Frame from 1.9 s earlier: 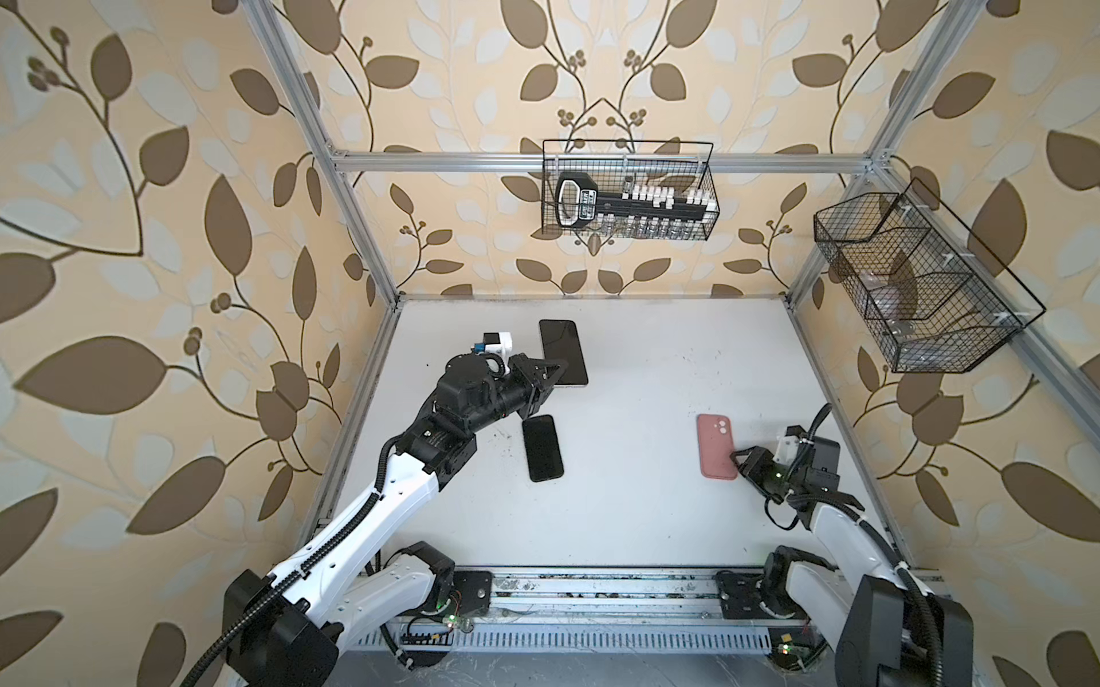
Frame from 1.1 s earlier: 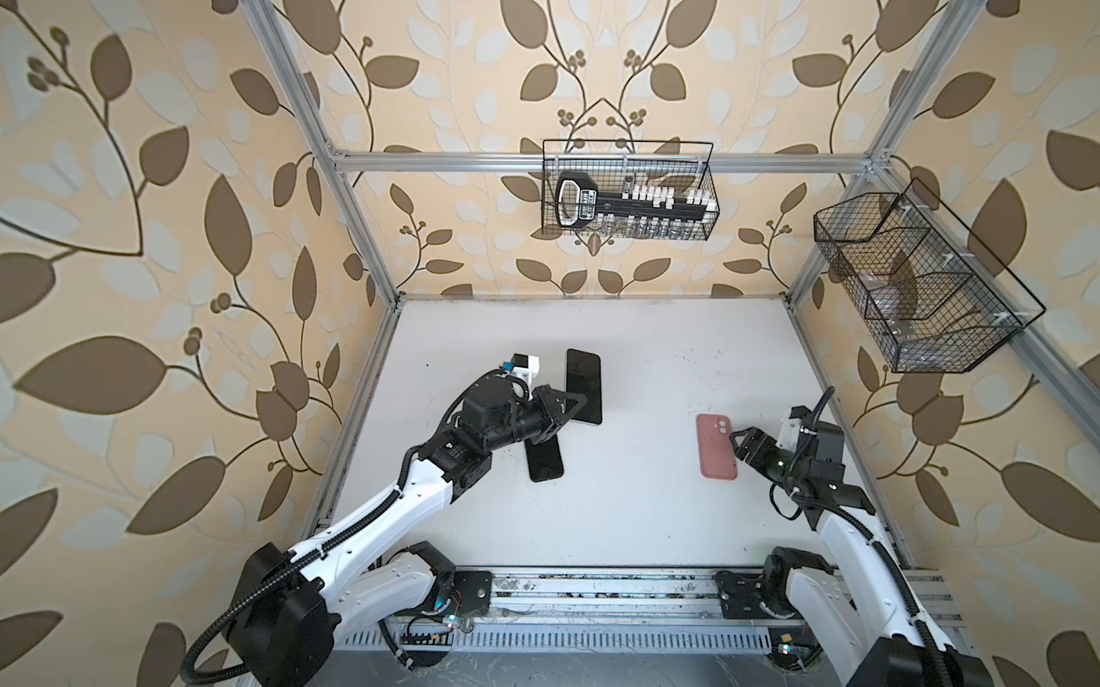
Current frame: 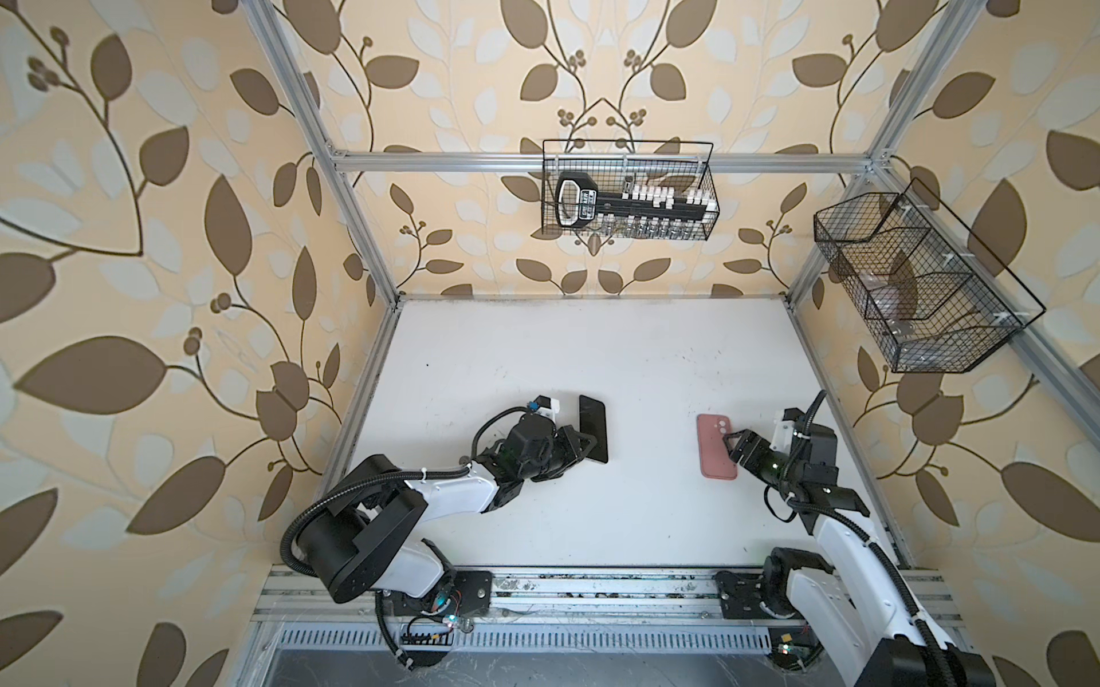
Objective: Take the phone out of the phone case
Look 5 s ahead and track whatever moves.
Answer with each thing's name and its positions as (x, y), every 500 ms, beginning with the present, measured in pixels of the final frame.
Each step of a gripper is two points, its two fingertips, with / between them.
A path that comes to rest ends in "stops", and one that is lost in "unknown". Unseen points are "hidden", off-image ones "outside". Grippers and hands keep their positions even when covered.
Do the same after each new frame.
robot's left gripper: (592, 443)/(595, 441) (592, 455)/(594, 453) (593, 459)/(596, 457) (592, 460)/(599, 456) (591, 463)/(599, 457) (589, 464)/(600, 456) (586, 462)/(603, 450) (577, 464)/(597, 449) (566, 457)/(597, 439) (478, 409)/(510, 383) (437, 429)/(466, 396)
robot's right gripper: (725, 438)/(750, 455) (724, 441)/(750, 458) (724, 440)/(750, 458) (724, 441)/(750, 458) (725, 441)/(750, 458) (725, 441)/(750, 458) (726, 440)/(751, 458) (726, 441)/(751, 459) (717, 443)/(744, 458) (665, 427)/(699, 431) (572, 431)/(614, 422)

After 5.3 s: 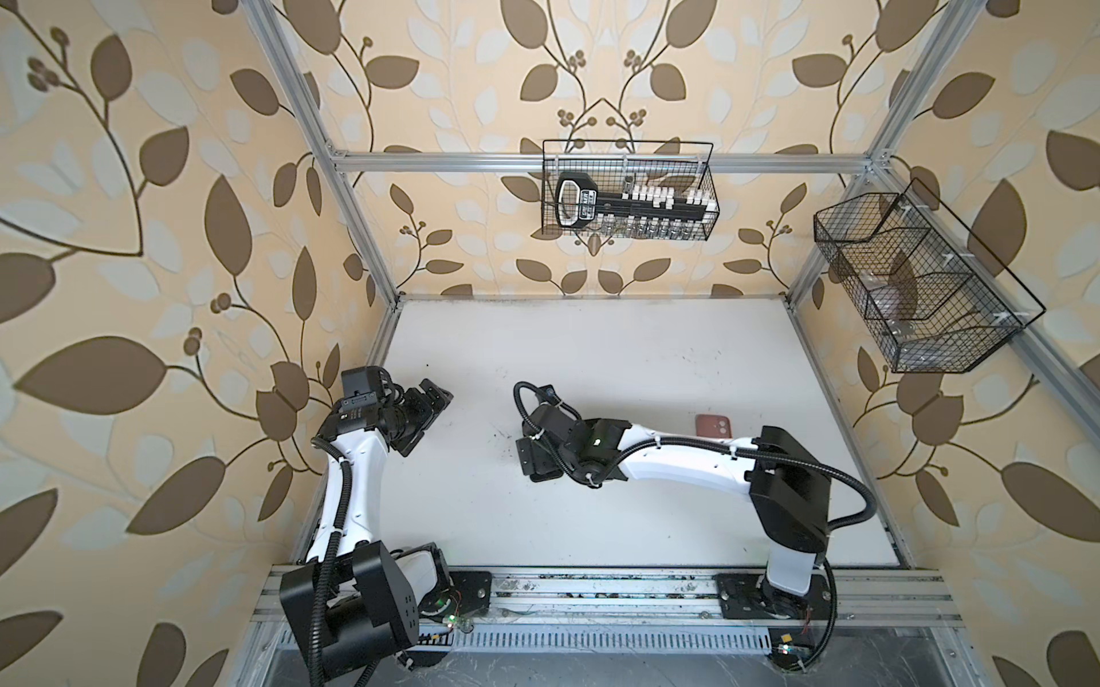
black smartphone in dark case: (543, 448) (543, 448) (543, 448) (543, 448) (543, 448) (543, 448) (548, 442) (551, 435) stops
robot's left gripper: (425, 431)/(452, 396) (420, 430)/(448, 396) (418, 430)/(446, 396) (419, 430)/(446, 395) (420, 429)/(447, 394) (421, 427)/(448, 393) (429, 428)/(453, 393) (465, 433)/(484, 400) (510, 433)/(533, 406) (524, 422)/(543, 399) (533, 412)/(543, 399)
robot's right gripper: (522, 449)/(564, 436) (519, 458)/(561, 447) (526, 462)/(566, 451) (523, 460)/(561, 449) (529, 458)/(559, 449) (530, 457)/(559, 449) (540, 452)/(568, 444) (539, 443)/(567, 435) stops

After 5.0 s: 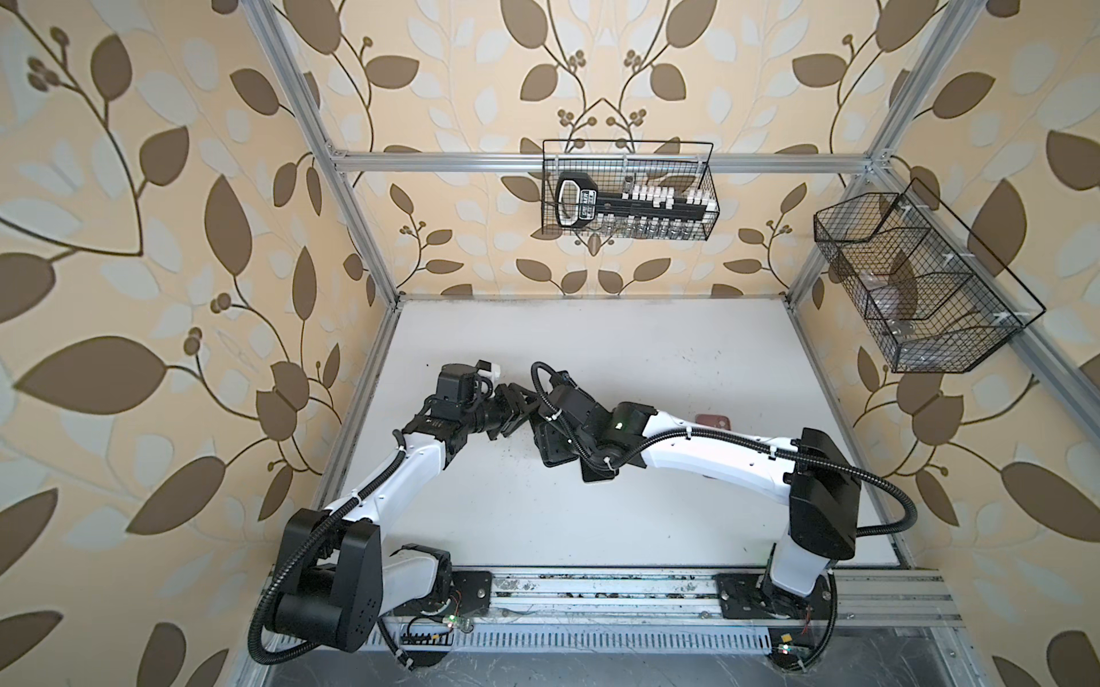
black smartphone in dark case: (553, 431) (553, 430) (556, 424) (559, 422) (563, 417) (569, 385) (602, 372) (616, 364) (612, 359) stops
robot's left gripper: (533, 412)/(544, 399) (536, 407)/(542, 400) (540, 399)/(543, 396) (543, 399)/(545, 396) (544, 397)/(546, 394) (545, 364)/(546, 361) (589, 345)/(590, 343) (594, 341)/(595, 339) (588, 337)/(589, 335) stops
robot's right gripper: (538, 438)/(568, 431) (536, 438)/(566, 431) (538, 431)/(568, 426) (529, 432)/(563, 425) (540, 429)/(580, 419) (624, 404)/(643, 411) (626, 407)/(633, 410) (610, 411)/(618, 411) (603, 401)/(611, 400) stops

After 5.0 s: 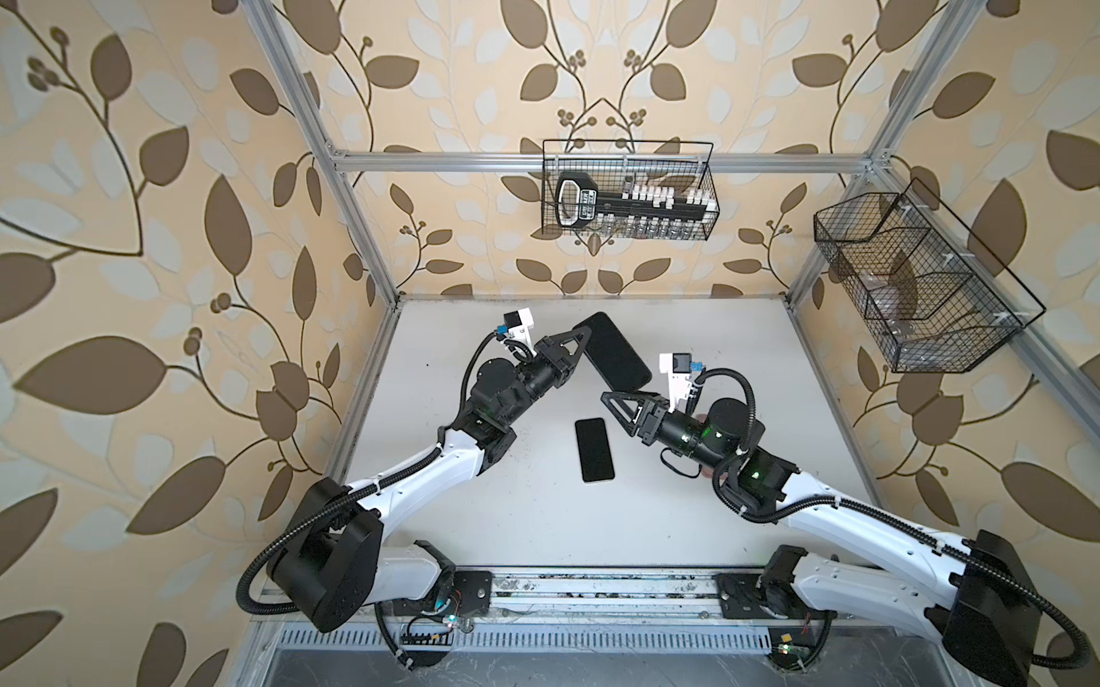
robot's right gripper: (603, 396)/(612, 394) (610, 392)/(617, 390) (617, 395)/(623, 393) (615, 399)/(623, 395) (614, 401)/(622, 396) (617, 399)/(625, 394) (621, 400)/(635, 392) (622, 402)/(628, 392) (619, 387)/(623, 383) stops

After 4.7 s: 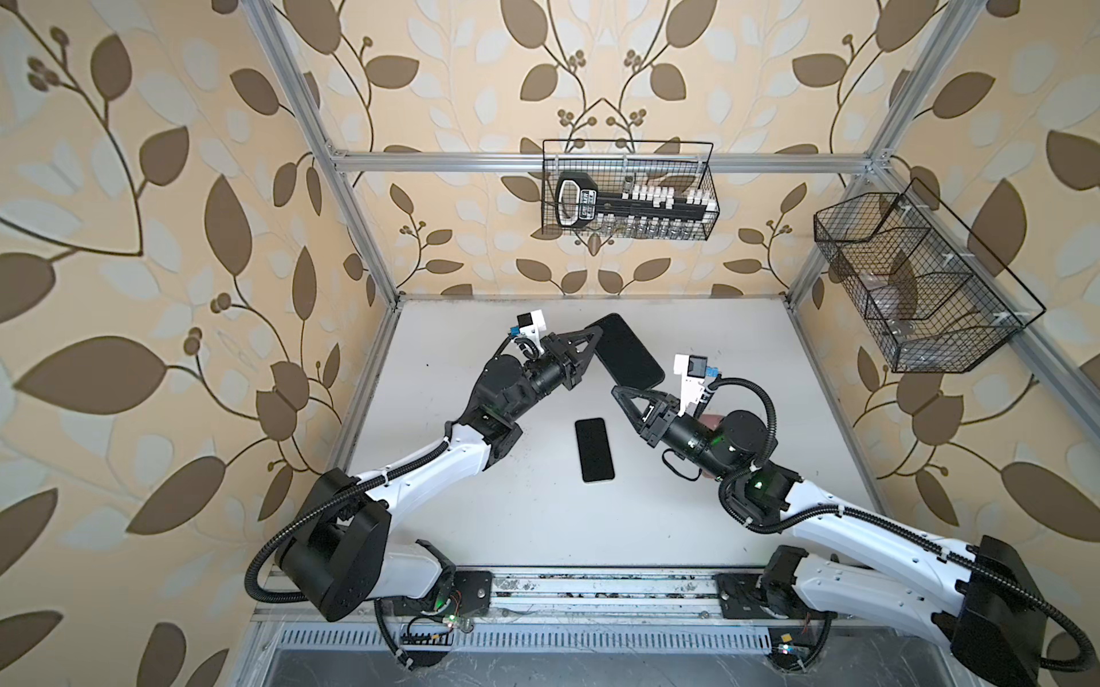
black smartphone in dark case: (626, 354) (626, 352) (621, 356) (619, 360) (618, 363) (621, 364) (623, 363) (615, 354) (607, 345) (602, 380) (602, 395)
robot's left gripper: (600, 333)/(600, 330) (601, 331)/(601, 328) (594, 335)/(594, 331) (593, 341)/(593, 337) (592, 344)/(592, 340) (591, 345)/(591, 341) (594, 343)/(594, 339) (598, 330)/(597, 326) (582, 316)/(583, 313) (595, 343)/(597, 343) (600, 365)/(601, 365)
robot's right gripper: (613, 390)/(617, 388) (614, 390)/(617, 389) (609, 394)/(612, 391) (608, 397)/(613, 394) (611, 402)/(617, 399) (618, 402)/(625, 398) (617, 415)/(629, 406) (631, 437)/(641, 424) (633, 449)/(638, 432) (629, 454)/(633, 436) (618, 456)/(620, 438)

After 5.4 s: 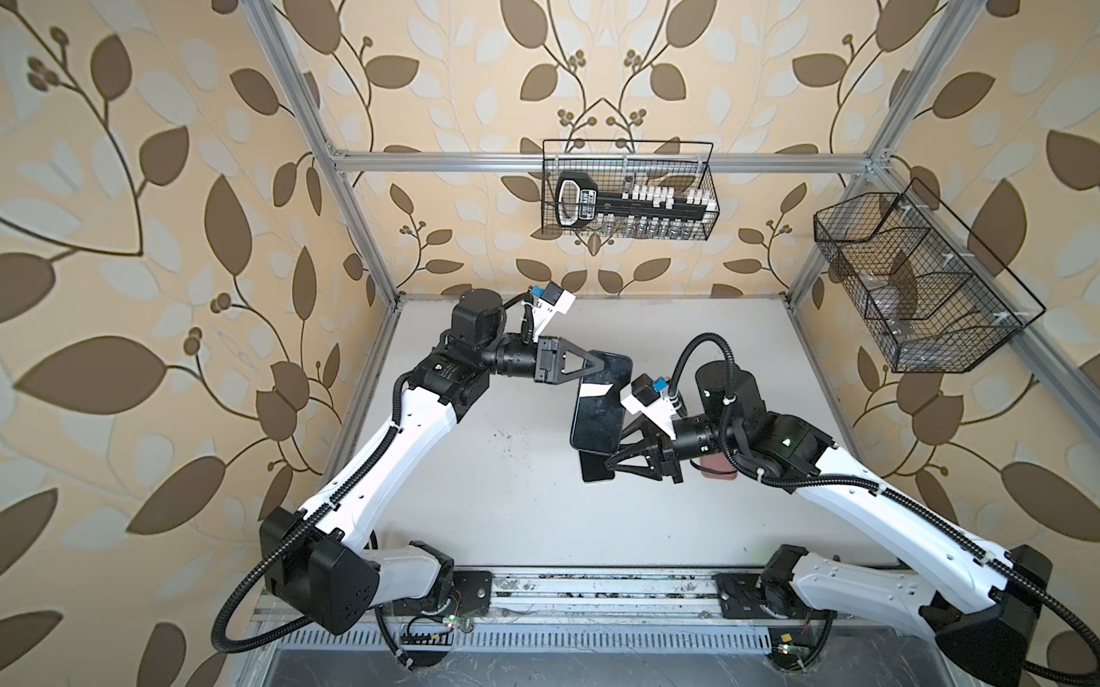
robot's right gripper: (607, 465)/(607, 449) (598, 466)/(597, 454) (598, 472)/(597, 463) (597, 474)/(596, 464) (599, 466)/(598, 457) (598, 465)/(597, 458) (589, 462)/(590, 455) (583, 460)/(586, 453) (584, 457)/(586, 449) stops

